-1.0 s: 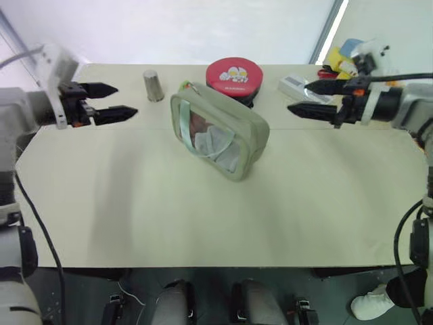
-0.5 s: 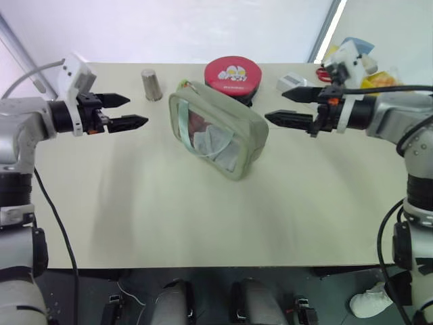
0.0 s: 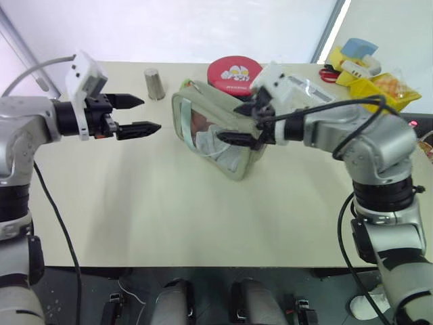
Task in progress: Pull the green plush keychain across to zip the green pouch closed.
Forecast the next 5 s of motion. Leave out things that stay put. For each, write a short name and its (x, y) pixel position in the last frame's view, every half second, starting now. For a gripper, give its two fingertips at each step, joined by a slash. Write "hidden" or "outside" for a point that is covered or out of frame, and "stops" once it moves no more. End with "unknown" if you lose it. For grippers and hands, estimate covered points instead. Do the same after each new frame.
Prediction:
green pouch: (221, 130) (228, 130) (237, 130) (241, 130) (242, 132) (237, 138) (240, 147) (239, 149) (239, 151) (237, 151) (235, 150)
green plush keychain: (185, 91) (181, 102) (184, 110) (187, 110) (186, 114) (179, 123) (179, 130) (178, 132) (178, 133) (176, 133) (173, 129)
left gripper: (145, 102)/(162, 127) (141, 103)/(159, 126) (137, 103)/(158, 126) (142, 101)/(162, 124) (145, 101)/(166, 123) (144, 102)/(165, 123) (142, 100)/(163, 122) (142, 103)/(161, 123) (152, 107)/(170, 125) (163, 119)/(178, 137) (173, 128)/(174, 131)
right gripper: (233, 110)/(216, 135) (249, 115)/(240, 131) (268, 119)/(264, 126) (249, 106)/(245, 122) (239, 110)/(234, 127) (241, 121)/(236, 130) (244, 130)/(242, 148) (275, 132)/(272, 152) (281, 142)/(278, 149) (279, 142)/(275, 148) (275, 140)/(271, 147)

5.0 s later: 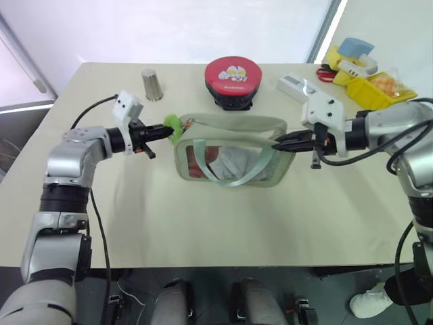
green plush keychain: (173, 129) (193, 110) (206, 113) (209, 113) (209, 113) (210, 112) (216, 112) (218, 112) (254, 100) (291, 88) (307, 127)
left gripper: (173, 128)/(174, 131) (191, 106)/(193, 110) (181, 96)/(192, 115) (169, 102)/(180, 120) (173, 127)/(179, 135) (176, 137)/(180, 141) (180, 137)/(183, 142) (179, 137)/(183, 142) (180, 136)/(183, 141) (180, 136)/(183, 140) (182, 138)/(186, 143)
right gripper: (275, 140)/(271, 147) (272, 137)/(269, 144) (270, 136)/(266, 142) (269, 135)/(266, 141) (268, 134)/(265, 141) (267, 134)/(264, 153) (231, 77)/(223, 93) (221, 102)/(214, 112) (257, 93)/(259, 104) (294, 84)/(304, 95) (306, 126)/(307, 138)

